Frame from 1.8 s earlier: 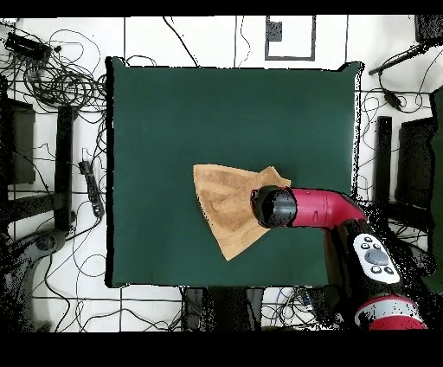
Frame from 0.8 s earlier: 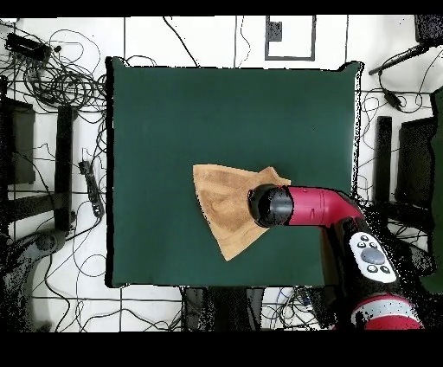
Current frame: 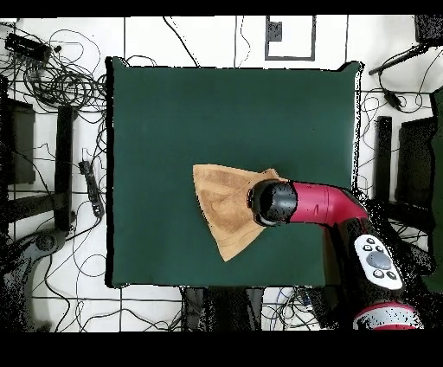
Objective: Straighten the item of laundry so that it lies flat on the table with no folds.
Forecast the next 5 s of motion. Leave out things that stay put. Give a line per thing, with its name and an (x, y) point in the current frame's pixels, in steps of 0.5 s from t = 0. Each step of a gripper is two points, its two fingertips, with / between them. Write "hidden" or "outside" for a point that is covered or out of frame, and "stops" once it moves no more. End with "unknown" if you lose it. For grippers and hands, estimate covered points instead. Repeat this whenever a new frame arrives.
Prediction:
tan towel: (237, 206) (237, 206) (237, 206) (243, 207) (257, 210) (263, 211) stops
gripper: (265, 200)/(265, 200) (262, 198)/(262, 198) (259, 197)/(259, 197) (267, 200)/(267, 200) (290, 213)/(290, 213) (297, 218)/(297, 218) (301, 218)/(301, 218) (295, 217)/(295, 217) (283, 218)/(296, 220) stops

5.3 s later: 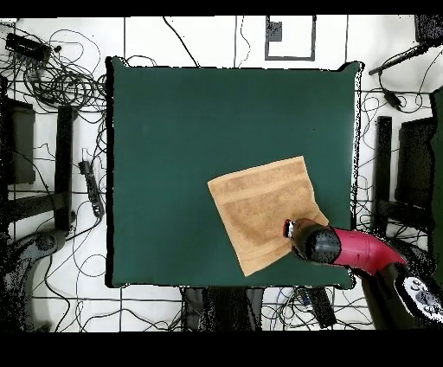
gripper: (289, 225)/(301, 227) (291, 223)/(303, 226) (291, 223)/(303, 226) (291, 223)/(303, 226) (292, 223)/(304, 226) (293, 223)/(304, 226) (293, 223)/(304, 226) (294, 223)/(305, 226) (293, 223)/(305, 225) (295, 225)/(307, 226) (315, 226)/(329, 226)

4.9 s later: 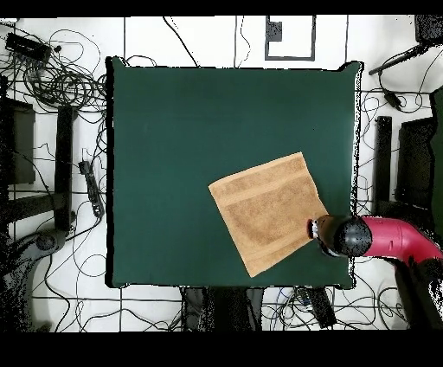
gripper: (311, 226)/(324, 226) (327, 224)/(341, 225) (334, 216)/(348, 217) (329, 204)/(342, 206) stops

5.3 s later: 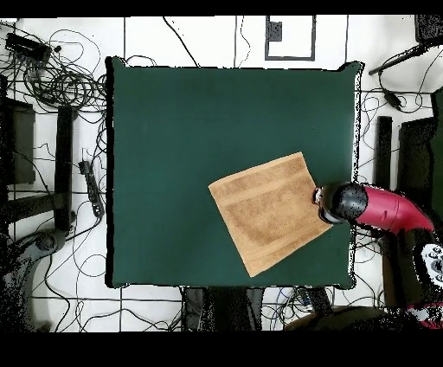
gripper: (316, 193)/(329, 196) (316, 186)/(329, 189) (316, 184)/(329, 187) (318, 182)/(331, 185) (321, 180)/(334, 184) (330, 180)/(344, 185) (330, 177)/(343, 181) (318, 173)/(332, 178) (304, 174)/(317, 178) (304, 174)/(318, 178) (308, 171)/(321, 175)

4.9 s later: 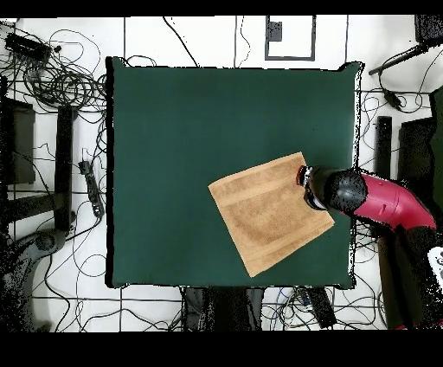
gripper: (304, 173)/(318, 177) (313, 167)/(327, 171) (315, 160)/(329, 164) (305, 160)/(319, 163) (290, 166)/(305, 169) (269, 170)/(282, 172) (260, 172)/(273, 173) (262, 170)/(274, 172) stops

